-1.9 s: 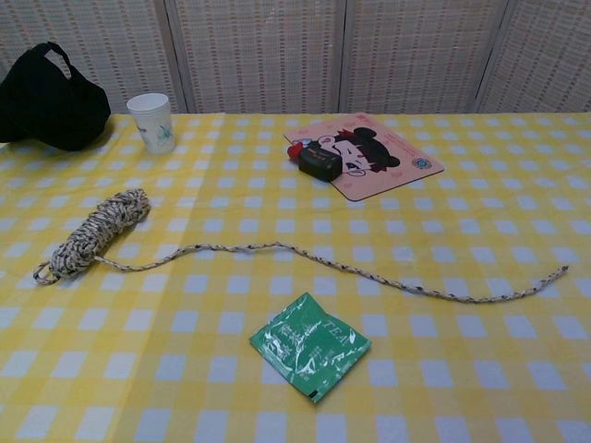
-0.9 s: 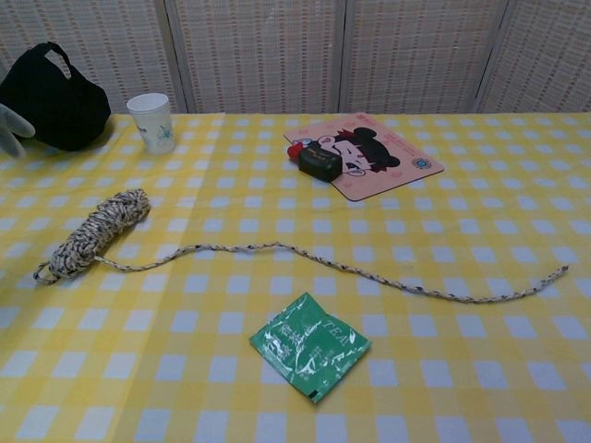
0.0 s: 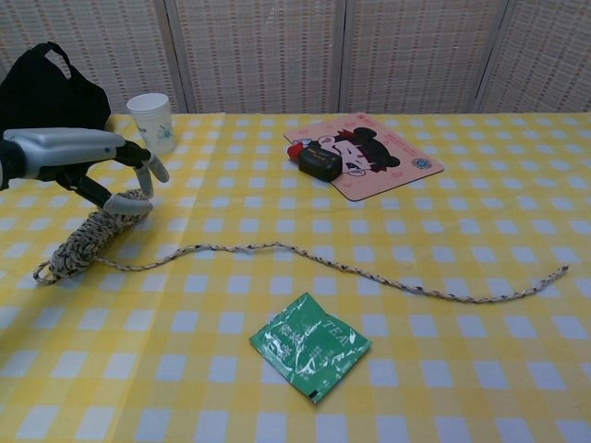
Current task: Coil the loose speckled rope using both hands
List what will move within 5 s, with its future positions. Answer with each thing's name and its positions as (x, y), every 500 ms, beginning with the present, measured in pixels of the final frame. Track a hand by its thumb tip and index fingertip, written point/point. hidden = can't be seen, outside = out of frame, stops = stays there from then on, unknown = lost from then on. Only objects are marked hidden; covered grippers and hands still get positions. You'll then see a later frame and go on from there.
speckled rope: (183, 249) (183, 253) (170, 257) (168, 257) (167, 257) (167, 257) (169, 256) (170, 246) (161, 221) (153, 206) (153, 207)
left robot hand: (151, 207)/(166, 180) (140, 204)/(141, 190) (66, 203)/(54, 196) (25, 223)/(54, 195) (5, 246)/(53, 208) (16, 261)/(53, 233) (23, 260)/(53, 241) (35, 247)/(49, 225) (45, 219)/(50, 188) (38, 203)/(43, 168) (35, 207)/(40, 170)
right robot hand: outside outside outside outside outside outside outside outside outside (485, 250)/(474, 227) (466, 267)/(458, 243)

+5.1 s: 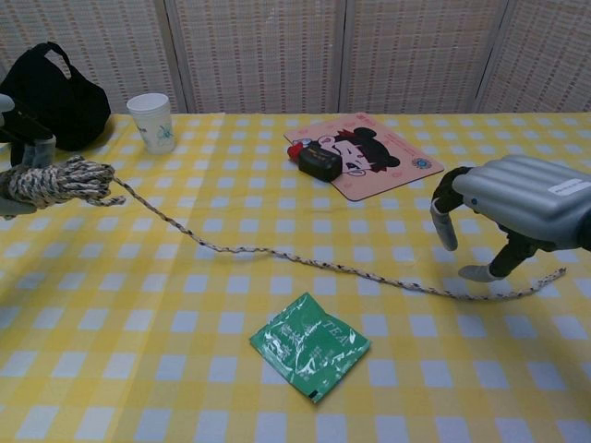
speckled rope: (153, 209) (151, 206) (147, 209) (148, 210) (148, 211) (145, 211) (143, 197) (151, 169) (175, 142) (206, 129) (240, 123)
left robot hand: (36, 209)/(41, 172) (42, 207)/(46, 171) (38, 212)/(43, 175) (42, 215)/(47, 178) (43, 218)/(49, 181) (46, 219)/(50, 182) (46, 202)/(48, 164) (65, 170)/(64, 132) (118, 152)/(112, 117) (176, 143)/(166, 109) (220, 139)/(209, 102)
right robot hand: (460, 272)/(452, 248) (459, 293)/(453, 268) (450, 300)/(443, 276) (448, 294)/(448, 279) (452, 290)/(454, 281) (455, 288)/(456, 280) (457, 276)/(458, 269) (434, 224)/(436, 217) (371, 135)/(373, 128) (294, 76)/(296, 68) (268, 56)/(271, 48)

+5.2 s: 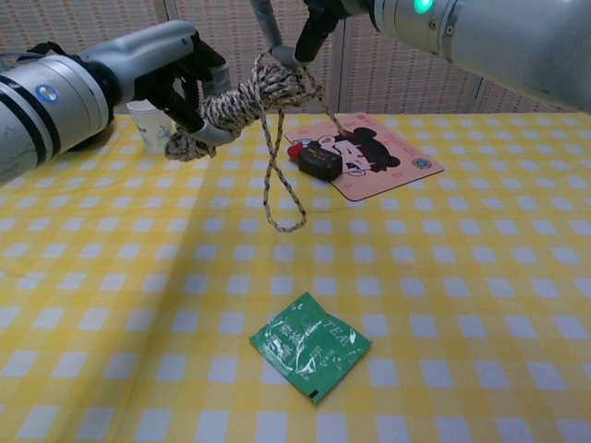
speckled rope: (254, 120) (273, 104) (275, 73) (243, 47) (196, 35) (173, 52) (176, 79) (204, 121) (239, 145) (254, 112) (247, 55)
left robot hand: (234, 138)/(222, 98) (256, 118)/(240, 75) (261, 87)/(246, 40) (227, 42)/(214, 12) (174, 0)/(161, 0) (151, 13)/(141, 0) (160, 85)/(141, 48) (189, 139)/(175, 102) (222, 165)/(212, 125) (242, 137)/(226, 91) (236, 84)/(219, 34)
right robot hand: (273, 53)/(276, 45) (307, 53)/(310, 45) (332, 77)/(335, 69) (353, 125)/(354, 118) (371, 176)/(372, 170) (358, 186)/(359, 178) (279, 105)/(281, 97) (239, 59)/(242, 51) (257, 63)/(260, 56) (288, 75)/(290, 67) (310, 100)/(312, 93)

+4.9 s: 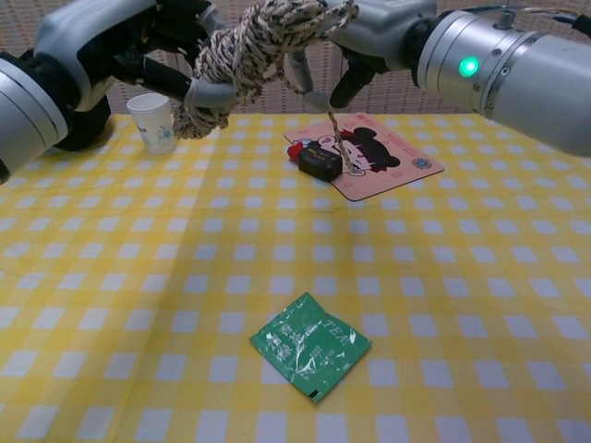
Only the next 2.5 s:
speckled rope: (254, 59) (217, 41) (186, 23) (155, 56) (119, 70) (98, 74)
left robot hand: (240, 93)/(223, 42) (220, 49)/(207, 0) (189, 14)/(177, 0) (151, 48)/(133, 12) (108, 74)/(85, 31) (87, 77)/(63, 32)
right robot hand: (305, 97)/(306, 90) (333, 114)/(335, 108) (356, 138)/(357, 130) (420, 143)/(386, 85) (498, 137)/(455, 48) outside

